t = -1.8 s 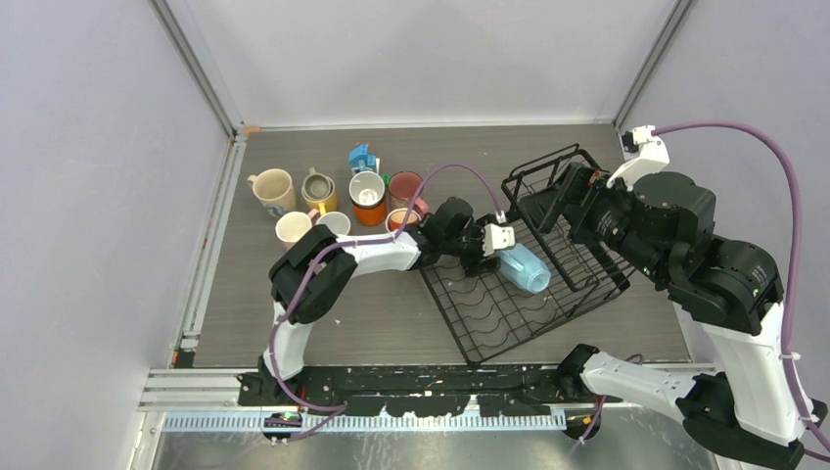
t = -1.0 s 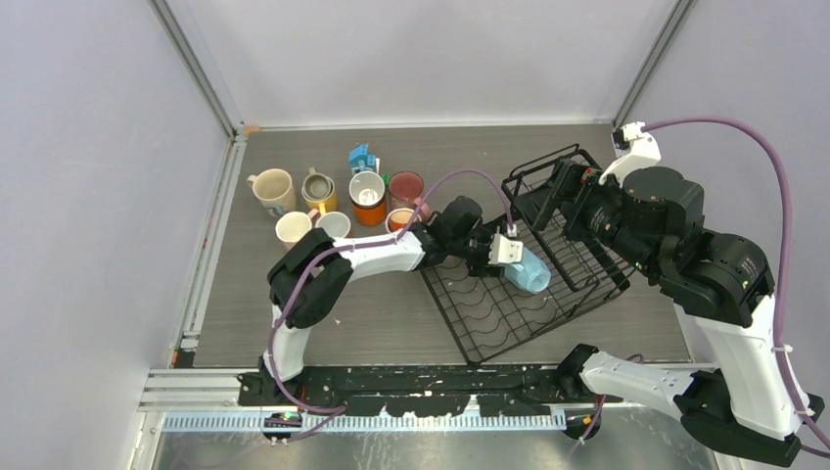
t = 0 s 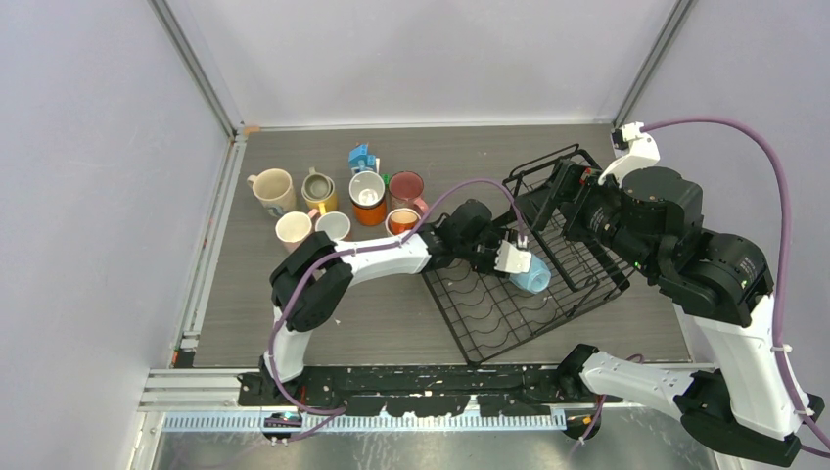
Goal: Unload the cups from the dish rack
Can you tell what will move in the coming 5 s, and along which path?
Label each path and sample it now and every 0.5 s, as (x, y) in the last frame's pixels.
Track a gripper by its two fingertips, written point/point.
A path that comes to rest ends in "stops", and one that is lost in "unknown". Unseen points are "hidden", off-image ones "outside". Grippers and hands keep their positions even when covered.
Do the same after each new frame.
light blue mug: (524, 269) (524, 268) (525, 262) (520, 261) (506, 258) (498, 258) stops
robot's left gripper: (509, 246)/(505, 266) (506, 255)/(505, 262) (503, 252)/(503, 256) (497, 254)/(498, 258) (481, 257)/(483, 261) (477, 263)/(479, 267) (469, 273)/(474, 285) (477, 264)/(484, 279) (476, 272)/(481, 284) (479, 270)/(481, 275) (476, 273)/(477, 278)
robot's right gripper: (517, 198)/(560, 204) (516, 199)/(560, 204) (516, 199)/(559, 204) (515, 200)/(558, 206) (507, 202)/(550, 207) (499, 204)/(542, 208) stops

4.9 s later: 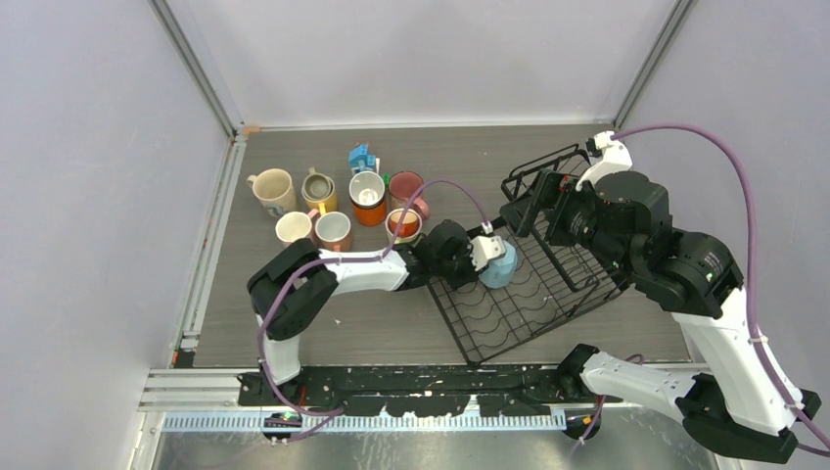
light blue mug: (495, 262) (484, 260) (445, 262) (398, 265) (384, 264) (370, 262) (367, 263) (367, 263) (370, 234) (367, 192) (371, 191)
robot's left gripper: (476, 273)/(478, 278) (468, 271)/(471, 275) (430, 275)/(433, 280) (376, 288)/(381, 291) (357, 297)/(362, 298) (360, 288)/(365, 289) (363, 283)/(368, 284) (351, 292)/(356, 292) (368, 264)/(372, 264) (380, 221)/(382, 218) (386, 219)/(386, 215)
robot's right gripper: (504, 208)/(546, 212) (500, 206)/(543, 211) (498, 203)/(539, 208) (489, 202)/(531, 206) (488, 203)/(530, 207) (489, 207)/(532, 211) (491, 207)/(534, 211) (470, 204)/(511, 208) (428, 204)/(467, 209) (401, 202)/(434, 210) (383, 187)/(407, 197)

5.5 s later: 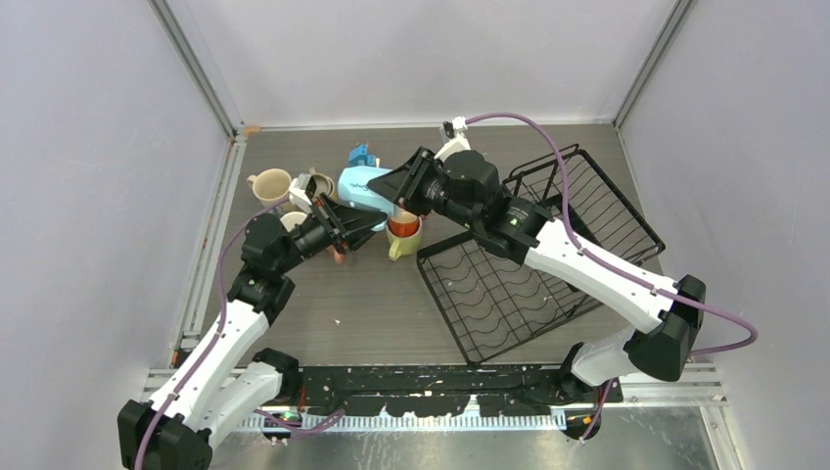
light blue mug: (370, 191) (380, 199) (383, 198) (374, 228) (370, 247) stops
robot's left gripper: (387, 219)/(386, 215) (385, 236)/(379, 216) (303, 251)/(331, 240) (238, 261)/(283, 251) (222, 257)/(270, 250) (221, 255)/(270, 250) (222, 255)/(271, 250) (224, 254)/(272, 249) (229, 253)/(278, 249) (257, 247)/(301, 246) (305, 228)/(342, 234)
robot's right gripper: (373, 184)/(380, 187) (371, 191)/(374, 192) (377, 186)/(381, 187) (356, 221)/(359, 221) (356, 247)/(359, 246) (356, 253)/(359, 252) (356, 255)/(360, 254) (354, 255)/(362, 252) (343, 259)/(368, 250) (333, 247)/(371, 233) (376, 193)/(421, 184)

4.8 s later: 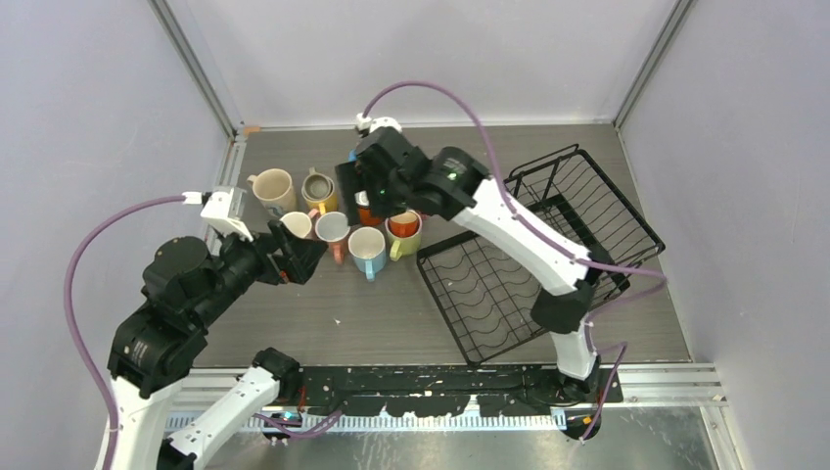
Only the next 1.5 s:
robot's left gripper: (289, 235)/(328, 239) (339, 225)/(374, 232) (378, 231)/(414, 243) (365, 221)/(404, 232)
robot's right gripper: (350, 212)/(393, 200) (448, 171)/(494, 174) (480, 180)/(524, 185) (484, 179)/(527, 186)

